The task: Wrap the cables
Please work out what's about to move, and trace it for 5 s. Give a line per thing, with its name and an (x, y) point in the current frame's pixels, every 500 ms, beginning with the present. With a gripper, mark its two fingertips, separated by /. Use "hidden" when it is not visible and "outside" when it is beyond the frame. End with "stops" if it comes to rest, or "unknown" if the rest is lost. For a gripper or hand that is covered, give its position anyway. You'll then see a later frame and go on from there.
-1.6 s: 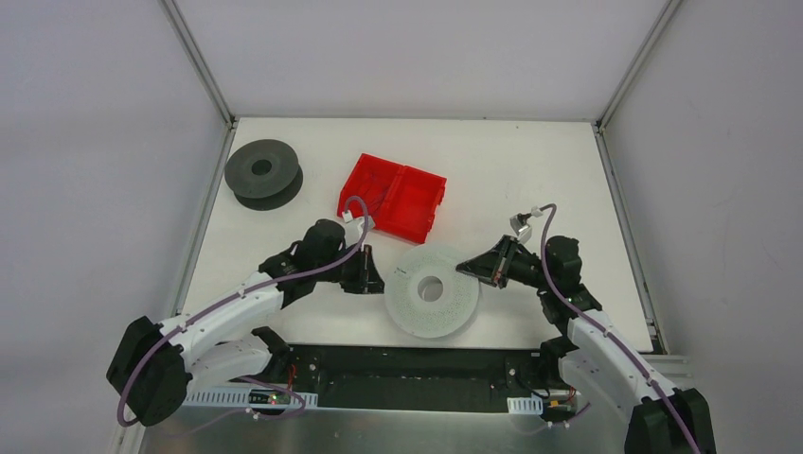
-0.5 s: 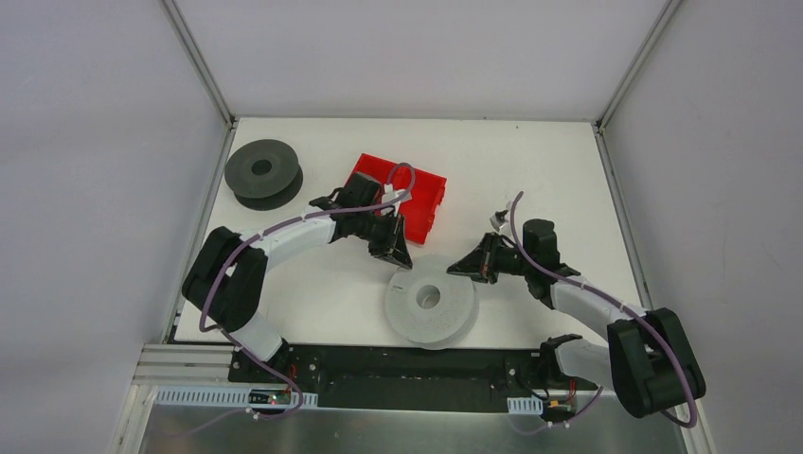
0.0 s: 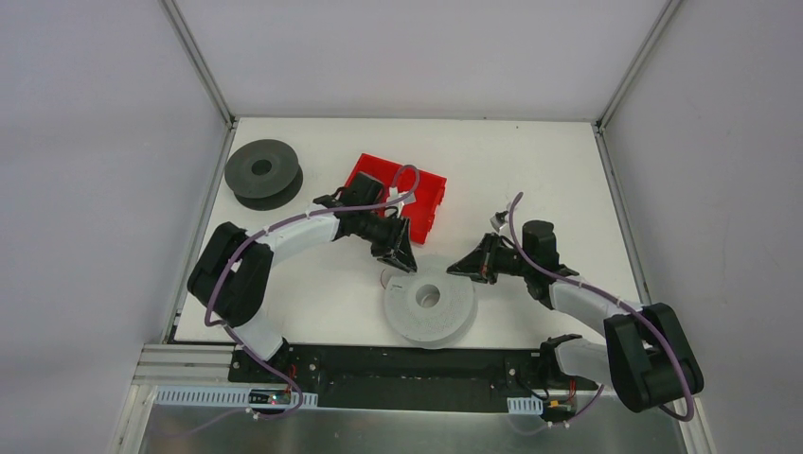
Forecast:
thin red wire: (384, 276) (385, 278) (385, 279) (391, 280) (401, 272) (410, 265) (408, 264) (404, 266) (389, 274) (387, 279) (388, 285)
robot's left gripper: (414, 268)/(418, 267) (397, 247)/(405, 248) (355, 293)/(362, 292) (388, 280)/(393, 279) (400, 278)/(405, 277) (413, 273)/(414, 273) (423, 267)/(424, 267) (433, 257)/(439, 257) (434, 257)/(440, 257) (382, 265)/(390, 266) (371, 276)/(378, 277)
robot's right gripper: (448, 269)/(448, 269) (452, 271)/(452, 271) (456, 277)/(456, 277) (457, 280)/(457, 280) (457, 280)/(457, 280) (456, 281)/(456, 281) (457, 281)/(457, 281) (458, 279)/(458, 279) (459, 277)/(459, 277) (464, 278)/(464, 278) (478, 270)/(478, 270)

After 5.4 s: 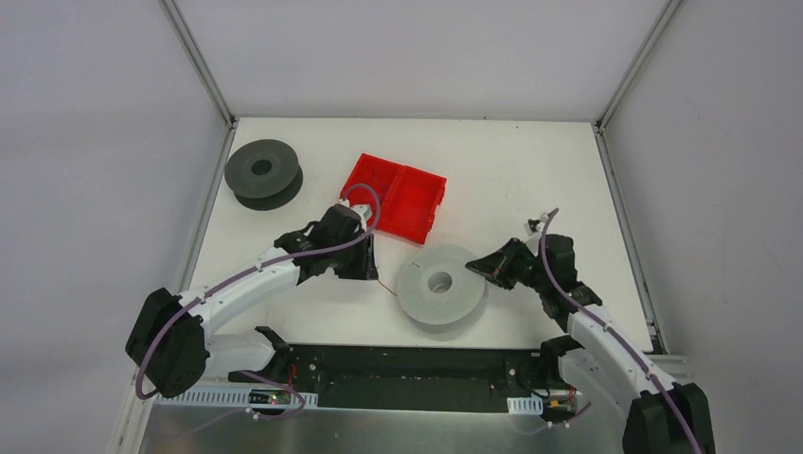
thin red wire: (389, 290) (390, 288) (391, 287) (392, 286) (394, 285) (395, 283) (396, 282) (397, 281) stops
robot's left gripper: (369, 274)/(377, 275) (396, 252)/(408, 258) (405, 266)/(416, 271) (410, 275)/(410, 275) (403, 283)/(403, 283) (396, 283)/(397, 283) (398, 281)/(398, 281) (399, 275)/(400, 275) (372, 298)/(380, 299) (367, 322)/(377, 321) (380, 324)/(387, 323)
robot's right gripper: (469, 266)/(469, 266) (452, 267)/(452, 267) (444, 269)/(444, 269) (443, 268)/(445, 270) (463, 236)/(472, 245) (485, 272)/(491, 285) (477, 282)/(481, 295) (469, 283)/(469, 283) (471, 273)/(471, 273) stops

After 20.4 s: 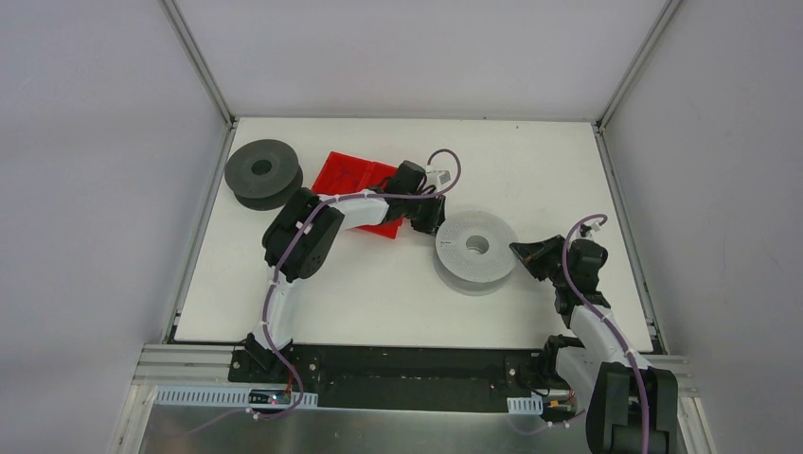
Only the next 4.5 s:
white translucent spool: (476, 251) (475, 251) (474, 251) (472, 252) (471, 252) (470, 252) (479, 241) (501, 212) stops
thin red wire: (437, 238) (435, 238) (434, 237) (432, 236) (431, 235) (429, 235) (439, 225) (494, 229) (479, 204) (469, 192)
robot's left gripper: (450, 237)/(453, 238) (447, 237)/(450, 237) (446, 236)/(449, 236) (445, 230)/(448, 230) (443, 227)/(448, 226) (455, 205)/(463, 204) (448, 194)/(456, 194) (404, 194)/(413, 197) (377, 213)/(388, 216) (329, 211)/(351, 215)
robot's right gripper: (512, 247)/(512, 247) (511, 248)/(511, 248) (510, 248)/(510, 248) (510, 247)/(510, 247) (510, 247)/(510, 247) (508, 248)/(508, 248) (518, 237)/(518, 237) (539, 208)/(539, 208) (539, 221)/(540, 225) (539, 228)/(550, 244)

